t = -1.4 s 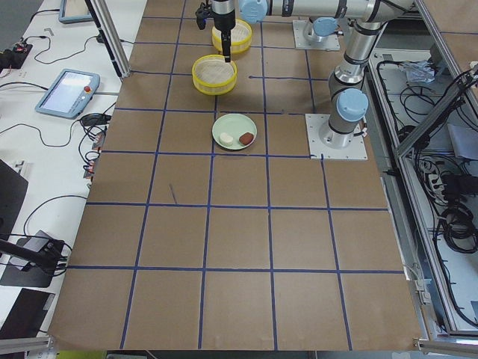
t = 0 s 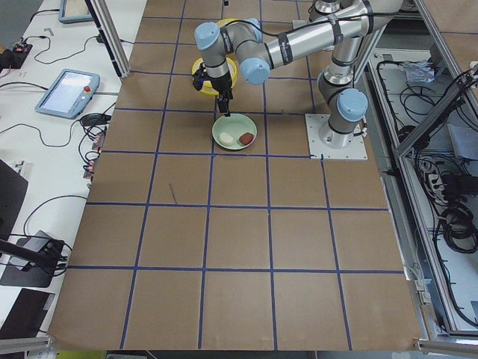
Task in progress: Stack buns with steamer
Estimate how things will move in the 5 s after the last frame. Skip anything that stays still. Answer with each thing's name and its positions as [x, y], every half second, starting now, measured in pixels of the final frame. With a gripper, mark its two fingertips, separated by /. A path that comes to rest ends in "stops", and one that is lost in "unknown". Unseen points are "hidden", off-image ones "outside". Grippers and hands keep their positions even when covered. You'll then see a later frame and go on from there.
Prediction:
white bun: [226, 138] [226, 138] [226, 138] [221, 132] [213, 103] [210, 76] [211, 76] hidden hidden hidden hidden
yellow steamer basket: [232, 36] [232, 36] [232, 36] [232, 36] [232, 36] [232, 36] [230, 35] [226, 30] [221, 26] [218, 35] [215, 47]
robot's left gripper: [228, 115]/[231, 99] [221, 140]/[227, 125] [227, 142]/[231, 131] [225, 133]/[225, 131] [214, 99]/[214, 97] [214, 67]/[214, 64] [217, 70]/[215, 55] [216, 82]/[216, 65] [225, 117]/[230, 104] [239, 141]/[244, 127] [244, 141]/[245, 135]
robot's right gripper: [227, 6]/outside [225, 8]/outside [225, 19]/[225, 9] [227, 24]/[227, 15] [228, 25]/[228, 17] [229, 26]/[229, 20] [229, 24]/[229, 23] [227, 21]/[227, 20] [223, 14]/[224, 13] [222, 21]/[223, 21] [219, 36]/[219, 35]

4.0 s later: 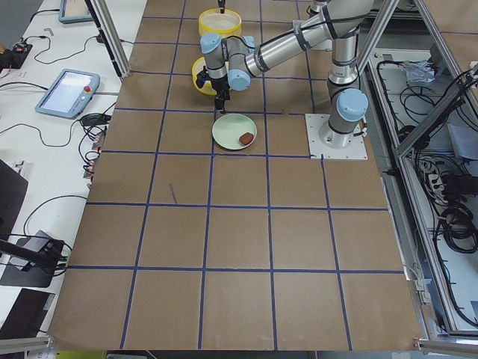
brown bun: [246, 138] [245, 137] [243, 136] [240, 130] [225, 89] [222, 72] [219, 61] [216, 55] [213, 49] [208, 50] [203, 53]
yellow steamer basket: [220, 25] [217, 37] [215, 48] [212, 58] [214, 62] stops
robot's left gripper: [227, 120]/[231, 108] [240, 141]/[244, 128] [244, 140]/[245, 136] [238, 131]/[238, 130] [225, 91]/[225, 90] [221, 64]/[221, 63] [220, 58]/[220, 57] [216, 49]/[216, 49] [213, 46]/[213, 45] [212, 46]/[212, 45] [215, 50]/[214, 42]
robot's right gripper: [223, 13]/[223, 13] [222, 22]/[222, 22] [219, 38]/[219, 37] [220, 45]/[220, 44] [221, 47]/[221, 46] stops

